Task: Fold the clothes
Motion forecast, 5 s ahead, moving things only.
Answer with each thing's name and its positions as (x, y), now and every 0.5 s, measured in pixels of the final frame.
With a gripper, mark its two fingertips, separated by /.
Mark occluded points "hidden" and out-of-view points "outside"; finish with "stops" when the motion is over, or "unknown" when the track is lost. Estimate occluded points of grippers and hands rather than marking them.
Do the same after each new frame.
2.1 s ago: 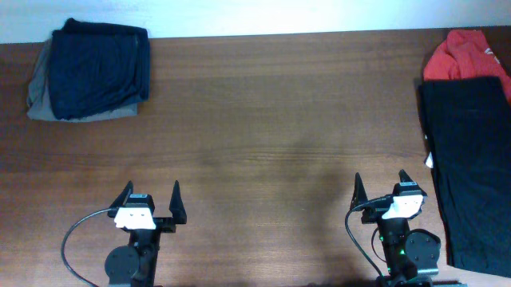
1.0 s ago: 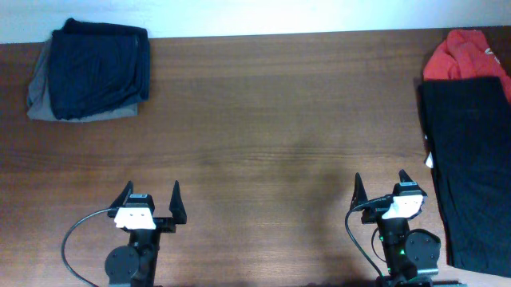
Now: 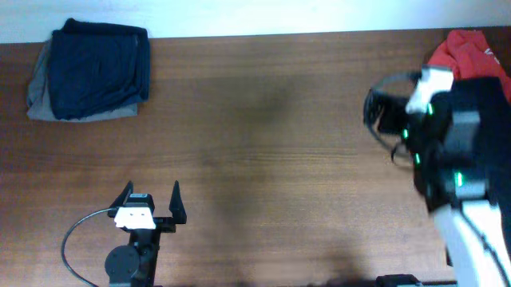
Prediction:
black shorts: (476, 171) (476, 171) (476, 171) (480, 171) (477, 159) (402, 154) (293, 157) (271, 158) (273, 157) (284, 152) (292, 148)
right gripper: (367, 120)/(372, 92) (388, 113)/(392, 90) (410, 109)/(413, 89) (425, 99)/(428, 89) (447, 87)/(450, 82) (381, 103)/(382, 93) (267, 134)/(266, 115) (339, 141)/(341, 122) (348, 160)/(351, 145) (349, 132)/(350, 126) (354, 104)/(358, 91)

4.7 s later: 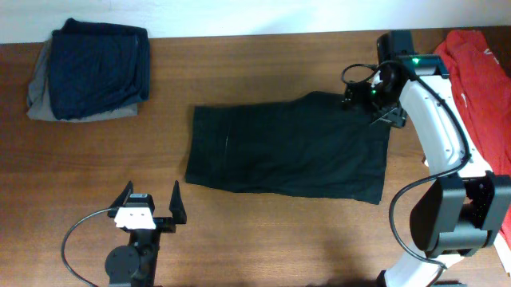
black shorts: (292, 148) (292, 148) (292, 148) (292, 148) (292, 148) (240, 160) (218, 161) (213, 159) (221, 158) (225, 158) (235, 166)
left gripper: (130, 181)/(176, 180) (143, 177)/(189, 183) (173, 144)/(193, 163) (199, 126)/(199, 151) (201, 145)/(200, 154) (159, 156)/(157, 161) (175, 154)/(172, 159) (209, 155)/(207, 160) (246, 163)/(244, 168) (260, 136)/(255, 163) (287, 190)/(283, 195)
right gripper: (346, 105)/(347, 100) (360, 104)/(365, 84) stops

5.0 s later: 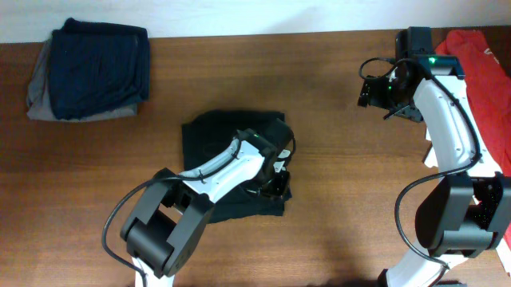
black shorts: (235, 166) (236, 167) (241, 164) (246, 162) (250, 161) (225, 136) (153, 78) (125, 56) (126, 45) (125, 39) (112, 52)
left gripper: (287, 190)/(283, 195) (270, 139)/(271, 143) (276, 137)/(278, 142) (249, 144)/(249, 150) (222, 152)/(221, 157) (182, 129)/(182, 134) (123, 62)/(127, 63) (97, 34)/(103, 34) (104, 20)/(110, 20) (106, 11)/(111, 11) (83, 27)/(89, 26)

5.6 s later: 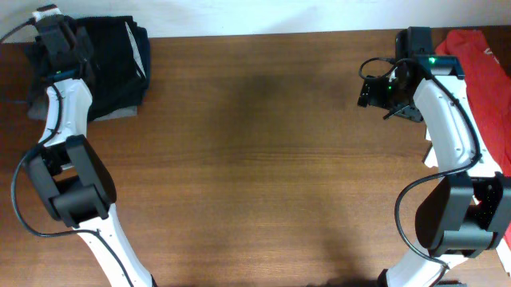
left gripper: (56, 46)/(62, 45) (50, 65)/(74, 60) (41, 75)/(62, 72) (77, 64)/(83, 83) (91, 61)/(89, 90) (74, 42)/(83, 72) (67, 43)/(87, 72) (170, 171)/(155, 209) (199, 206)/(174, 242) (185, 199)/(180, 227) (165, 188)/(186, 206)

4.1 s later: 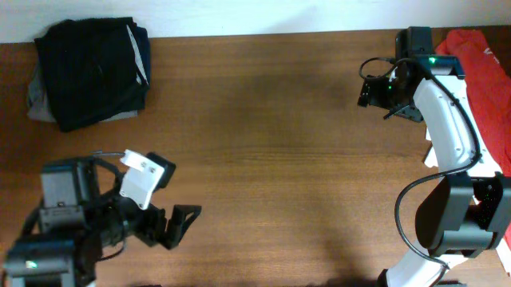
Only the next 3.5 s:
left gripper: (200, 207)/(176, 243) (181, 196)/(181, 223) (162, 186)/(187, 202) (146, 177)/(192, 186) stops
right gripper: (359, 105)/(365, 84) (359, 105)/(365, 84) (359, 105)/(365, 84) (359, 105)/(364, 84) (375, 125)/(380, 91) (384, 164)/(403, 130) (356, 175)/(399, 172) (352, 172)/(393, 171)

